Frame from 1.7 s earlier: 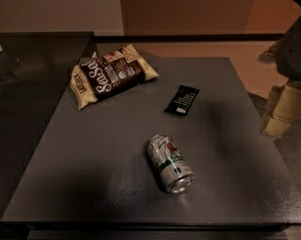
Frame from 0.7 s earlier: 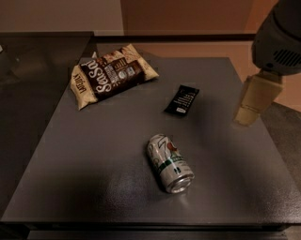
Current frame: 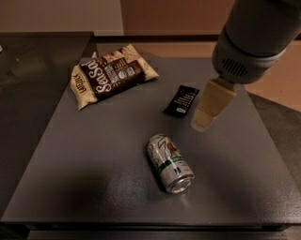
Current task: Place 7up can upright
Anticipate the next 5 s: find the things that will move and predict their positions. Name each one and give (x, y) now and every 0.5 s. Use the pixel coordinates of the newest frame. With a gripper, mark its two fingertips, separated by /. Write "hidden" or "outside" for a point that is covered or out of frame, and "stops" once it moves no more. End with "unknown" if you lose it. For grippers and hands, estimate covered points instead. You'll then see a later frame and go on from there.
robot gripper with beige fingers: (197, 129)/(243, 67) (186, 130)/(243, 76) (176, 131)/(244, 85) (172, 136)/(244, 94) (168, 141)/(244, 102) (160, 148)/(238, 112) (147, 156)/(222, 122) (136, 161)/(209, 129) (135, 165)/(201, 137) (145, 168)/(190, 148) (152, 164)/(184, 148)

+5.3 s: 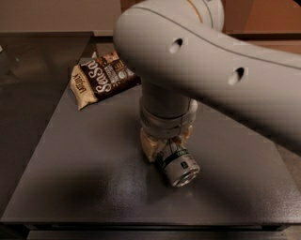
silver and green 7up can: (174, 157) (175, 144) (177, 132) (186, 135) (196, 139) (202, 142) (203, 142) (200, 134) (197, 127) (196, 124) (198, 133)
robot gripper with beige fingers: (152, 161)/(183, 144) (151, 147)/(178, 131) (151, 133)/(173, 118) (162, 134)/(180, 118) (173, 135)/(187, 119) (181, 136)/(194, 119) (183, 136)/(198, 120) (180, 132)/(197, 111) (177, 127)/(197, 101) (175, 127)/(198, 98) (178, 136)/(200, 106)

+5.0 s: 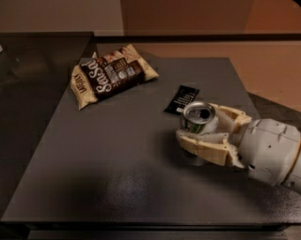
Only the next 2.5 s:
silver and green 7up can: (198, 133) (198, 139) (198, 144) (197, 148) stops
robot gripper with beige fingers: (178, 136)/(200, 106) (178, 141)/(202, 113) (179, 144)/(203, 119) (178, 148)/(203, 124) (175, 165)/(211, 120) (171, 180)/(219, 116)

